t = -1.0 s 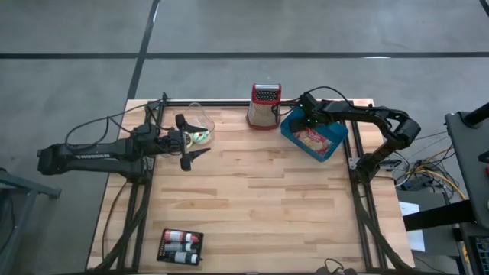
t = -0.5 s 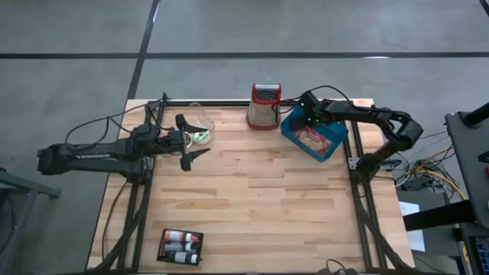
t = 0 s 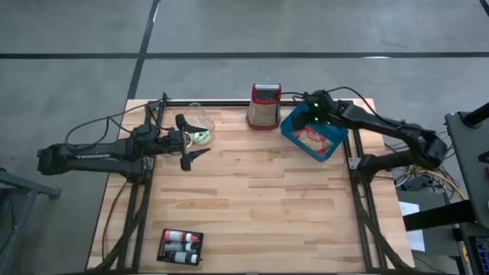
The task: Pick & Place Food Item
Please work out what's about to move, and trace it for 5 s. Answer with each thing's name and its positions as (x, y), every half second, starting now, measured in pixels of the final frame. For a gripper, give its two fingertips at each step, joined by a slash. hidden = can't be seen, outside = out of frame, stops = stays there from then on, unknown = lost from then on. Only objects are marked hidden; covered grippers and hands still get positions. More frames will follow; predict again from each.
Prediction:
robot's left gripper: (208, 130)/(211, 149) (208, 130)/(211, 149) (208, 130)/(211, 149) (208, 130)/(211, 149) (208, 130)/(211, 149) (208, 130)/(211, 149) (208, 130)/(211, 149) (208, 130)/(211, 149) (197, 131)/(198, 150) (194, 155)/(189, 174) (188, 158)/(183, 176)
robot's right gripper: (296, 116)/(302, 114) (280, 129)/(284, 122) (281, 165)/(282, 157) (289, 179)/(290, 170) (305, 180)/(304, 171) (312, 174)/(311, 165) (317, 170)/(317, 160) (318, 163)/(319, 153) stops

